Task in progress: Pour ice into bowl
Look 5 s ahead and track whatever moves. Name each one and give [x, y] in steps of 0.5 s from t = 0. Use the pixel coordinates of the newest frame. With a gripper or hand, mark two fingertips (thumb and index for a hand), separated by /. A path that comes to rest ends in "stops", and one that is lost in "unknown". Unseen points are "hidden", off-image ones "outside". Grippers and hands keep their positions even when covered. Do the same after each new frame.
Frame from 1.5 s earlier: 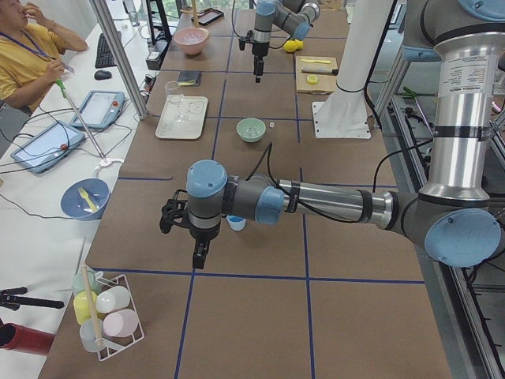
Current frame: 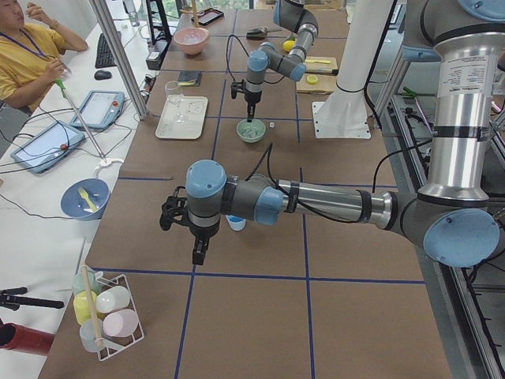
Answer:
green bowl: [251, 130] [250, 130] [247, 110] [243, 88] [240, 66] [244, 59] [249, 55] stops
robot's right gripper: [249, 123]/[249, 120] [249, 121]/[249, 120] [250, 107]/[250, 107] [243, 83]/[243, 83] [237, 59]/[237, 59] [244, 47]/[244, 46] [247, 48]/[247, 47] [247, 49]/[247, 49] [245, 47]/[243, 42] [238, 26]/[235, 18] [246, 10]/[245, 2]

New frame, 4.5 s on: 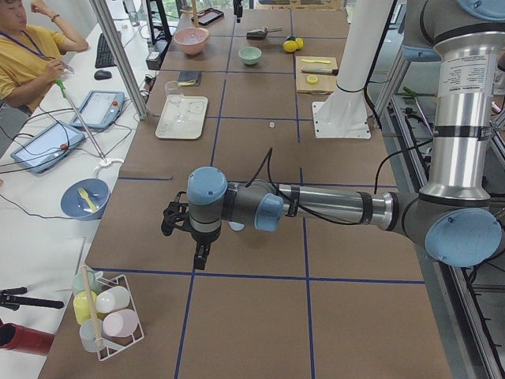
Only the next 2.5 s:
hand on the right: [62, 61]/[65, 66] [61, 61]/[65, 66] [60, 61]/[64, 65] [57, 58]/[61, 62] [53, 55]/[57, 59] [48, 52]/[53, 56]
robot's right gripper: [238, 23]/[235, 16] [247, 9]/[246, 2] [253, 9]/[253, 2] stops

